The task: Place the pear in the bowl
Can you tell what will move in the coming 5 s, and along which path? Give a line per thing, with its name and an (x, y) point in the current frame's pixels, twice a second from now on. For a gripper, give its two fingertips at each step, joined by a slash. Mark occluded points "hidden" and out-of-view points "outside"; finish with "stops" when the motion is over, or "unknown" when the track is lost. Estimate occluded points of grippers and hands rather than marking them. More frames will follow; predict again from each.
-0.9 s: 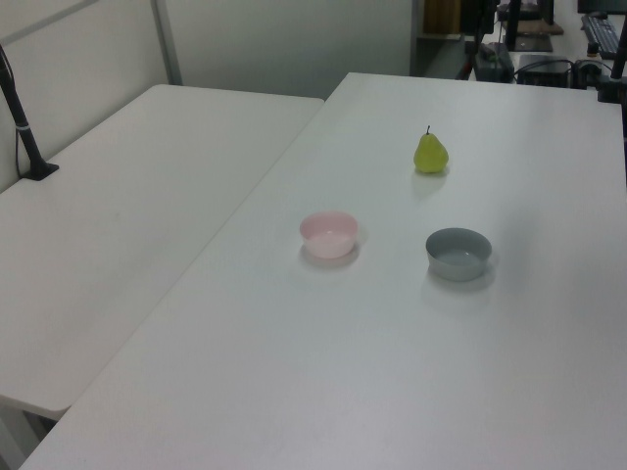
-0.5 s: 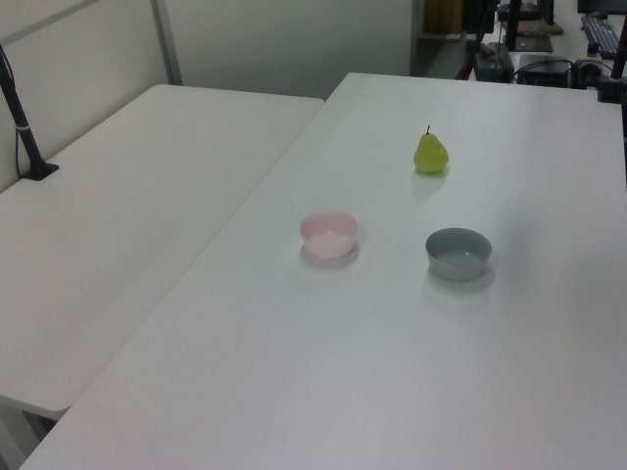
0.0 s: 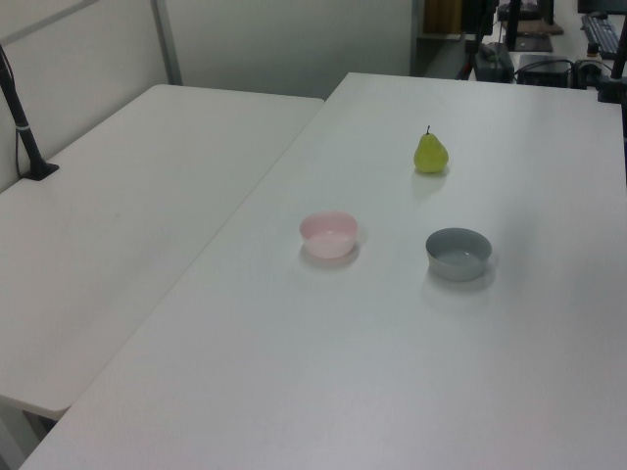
green pear: (431, 155) (431, 155) (431, 155) (431, 155) (431, 155) (431, 155) (431, 155) (431, 155) (429, 153) (426, 117) (408, 98)
gripper: (486, 36)/(472, 53) (486, 34)/(472, 51) (492, 29)/(481, 44) (479, 45)/(468, 61) (467, 92)/(458, 111) (451, 121)/(445, 141) (443, 135)/(437, 157) (435, 148)/(431, 168) (433, 149)/(431, 166) (441, 97)/(437, 112) (410, 95)/(405, 111)

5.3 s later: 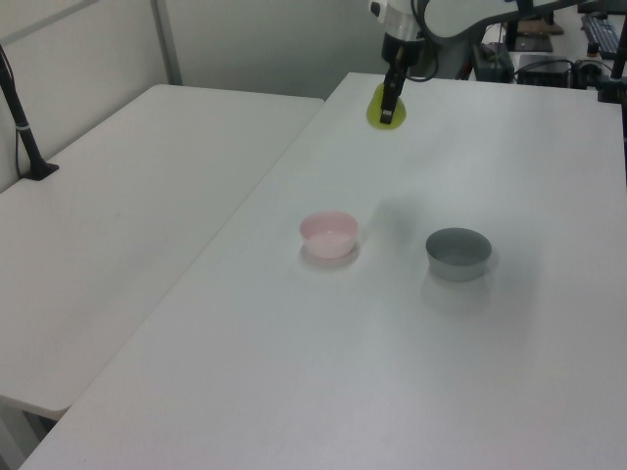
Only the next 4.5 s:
green pear: (386, 109) (359, 135) (343, 156) (332, 199) (330, 214) (331, 229) stops
gripper: (390, 107)/(385, 124) (362, 133)/(356, 151) (348, 152)/(342, 172) (337, 195)/(331, 216) (335, 211)/(330, 232) (335, 205)/(327, 232) (332, 190)/(322, 218) (401, 81)/(386, 97) (463, 64)/(447, 77) (476, 59)/(459, 71)

